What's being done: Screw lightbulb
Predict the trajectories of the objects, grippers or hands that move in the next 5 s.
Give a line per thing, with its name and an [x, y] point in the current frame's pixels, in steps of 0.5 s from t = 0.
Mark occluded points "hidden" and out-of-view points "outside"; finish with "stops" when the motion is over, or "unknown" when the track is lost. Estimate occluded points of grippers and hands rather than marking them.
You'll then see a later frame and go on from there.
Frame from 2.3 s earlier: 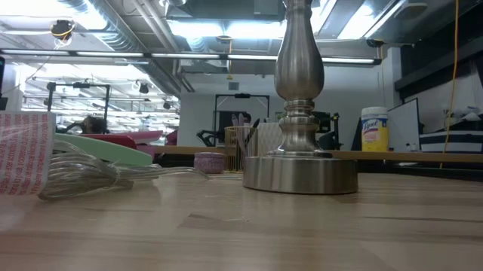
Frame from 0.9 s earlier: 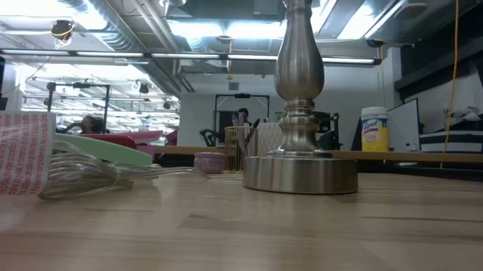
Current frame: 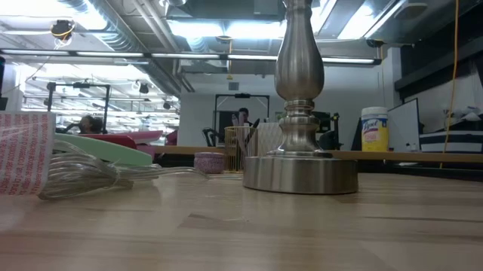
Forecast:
bundled power cord with warning tag: [60, 162] [60, 162] [60, 162] [60, 162] [60, 162] [60, 162] [60, 162] [62, 162] [69, 162] [79, 163] [81, 163]

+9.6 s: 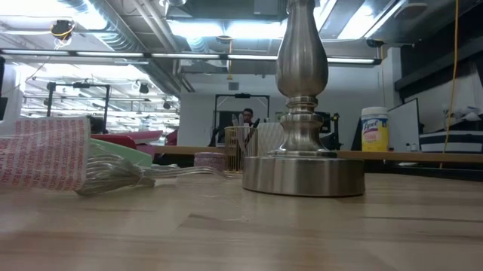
bundled power cord with warning tag: [81, 163] [81, 163] [81, 163] [103, 163] [117, 163] [121, 163] [121, 163] [121, 163] [123, 163] [127, 163] [132, 163]

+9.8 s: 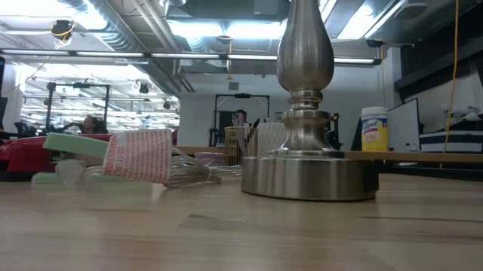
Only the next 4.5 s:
bundled power cord with warning tag: [147, 163] [147, 163] [147, 163] [147, 163] [144, 163] [138, 163] stops

